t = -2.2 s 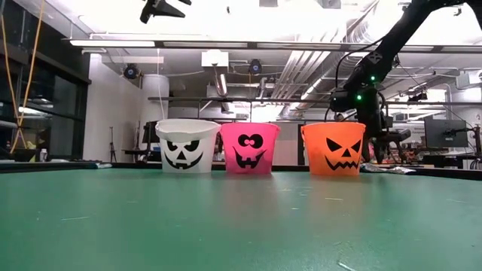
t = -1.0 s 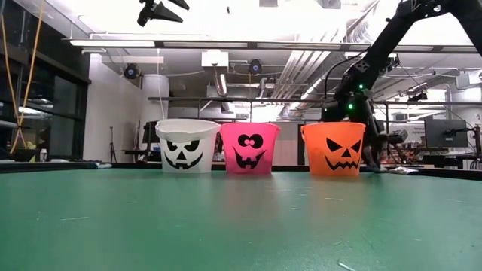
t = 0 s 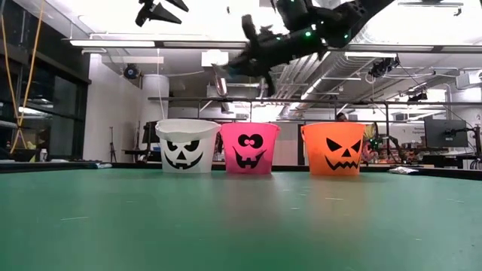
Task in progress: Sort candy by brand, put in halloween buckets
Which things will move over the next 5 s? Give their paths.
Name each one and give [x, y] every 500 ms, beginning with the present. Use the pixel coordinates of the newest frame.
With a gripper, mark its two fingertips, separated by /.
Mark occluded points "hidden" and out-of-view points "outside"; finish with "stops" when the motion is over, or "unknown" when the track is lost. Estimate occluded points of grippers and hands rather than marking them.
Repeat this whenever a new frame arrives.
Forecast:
blue and white candy bar: [99, 166] [99, 166] [99, 166] [99, 166] [99, 166] [105, 166] [115, 166] [125, 166] [130, 166] stops
robot's left gripper: [181, 23]/[187, 13] [181, 23]/[188, 12] [174, 32]/[183, 24] [126, 124]/[137, 127] [110, 149]/[121, 154] [100, 155]/[109, 163] [97, 165]/[103, 170] [122, 156]/[122, 156] [152, 96]/[152, 96] [139, 139]/[142, 139] [127, 158]/[140, 156]
robot's right gripper: [229, 73]/[229, 74] [192, 77]/[197, 85] [206, 65]/[214, 78] [239, 76]/[248, 86] [241, 83]/[250, 92] [244, 86]/[253, 95] [247, 90]/[256, 98] [247, 90]/[256, 98] [243, 79]/[252, 89] stops

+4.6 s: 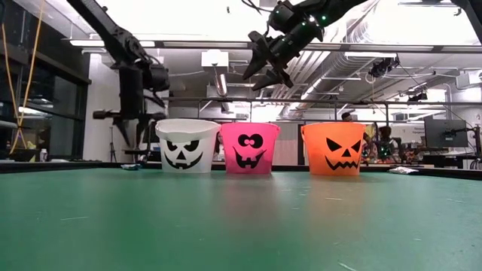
blue and white candy bar: [131, 166] [131, 166] [131, 166] [132, 166] [136, 114] hidden hidden hidden hidden hidden hidden
robot's left gripper: [132, 144]/[138, 145] [125, 160]/[139, 158] [122, 164]/[137, 163] [126, 170]/[139, 171] [139, 116]/[139, 116] [190, 76]/[190, 76] [193, 92]/[199, 88] [154, 80]/[165, 61] outside outside outside
robot's right gripper: [244, 79]/[252, 89] [244, 80]/[253, 90] [246, 82]/[255, 92] [242, 81]/[251, 91] [241, 64]/[249, 75] [251, 45]/[258, 56] [257, 48]/[264, 59] [262, 55]/[268, 65] [245, 29]/[252, 46] [244, 19]/[255, 36] [253, 27]/[262, 42]

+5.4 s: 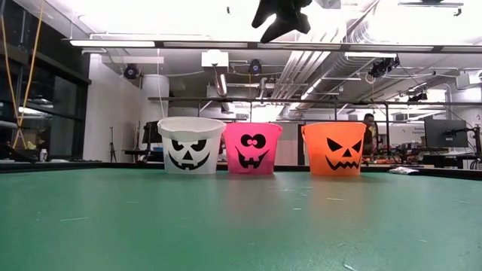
robot's left gripper: outside outside outside outside [219, 60]/[219, 60] [240, 101]/[243, 101] [240, 104]/[249, 99] [234, 53]/[240, 42] [210, 48]/[216, 39] [195, 52]/[200, 43] [195, 53]/[200, 44]
robot's right gripper: [255, 28]/[263, 43] [253, 26]/[262, 41] [253, 24]/[262, 40] outside outside outside [323, 38]/[339, 43] [343, 113]/[357, 113] [365, 132]/[380, 129] [368, 141]/[385, 137] [382, 125]/[400, 120]

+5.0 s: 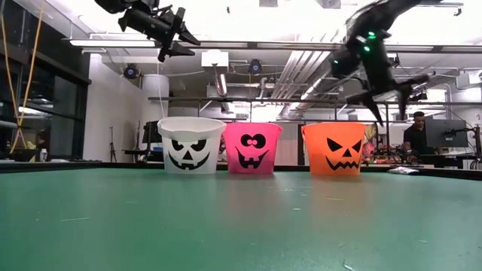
white candy packet: [402, 171] [402, 171] [402, 171] [397, 164] [360, 128] [266, 98] [191, 78] hidden hidden hidden hidden
orange halloween bucket: [334, 148] [334, 148] [334, 148] [332, 148] [323, 148] stops
robot's left gripper: [195, 53]/[200, 44] [195, 53]/[200, 44] [195, 54]/[200, 45] [195, 54]/[200, 45] [194, 55]/[199, 46] [194, 55]/[199, 46] [196, 53]/[201, 45] [208, 39]/[210, 28] [212, 10]/outside [197, 22]/[199, 1] [146, 38]/[142, 16]
robot's right gripper: [382, 125]/[400, 120] [399, 155]/[419, 154] [401, 170]/[419, 173] [403, 178]/[410, 179] [376, 124]/[376, 124] [280, 74]/[280, 74] [197, 91]/[197, 91] [201, 99]/[205, 104] [239, 82]/[244, 90] [276, 43]/[279, 55] [287, 31]/[294, 45]

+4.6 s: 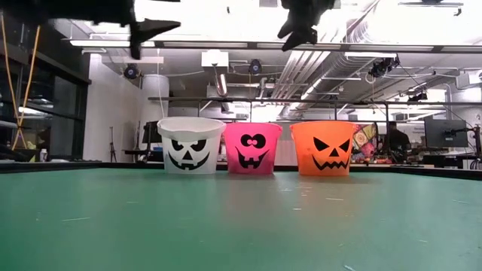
robot's left gripper: [187, 23]/[187, 1] [142, 43]/[137, 21] [138, 63]/[137, 50] [138, 64]/[137, 53] [138, 63]/[137, 53] [138, 63]/[137, 53] [128, 48]/[125, 37] [128, 72]/[127, 61] [126, 68]/[124, 57] [121, 65]/[115, 57] [121, 66]/[115, 57]
robot's right gripper: [279, 39]/[282, 51] [290, 30]/[299, 43] [350, 21]/[355, 32] [369, 52]/[371, 70] [366, 78]/[364, 85] [381, 122]/[380, 125] [381, 92]/[380, 95] [381, 54]/[379, 57] [381, 66]/[379, 70] stops

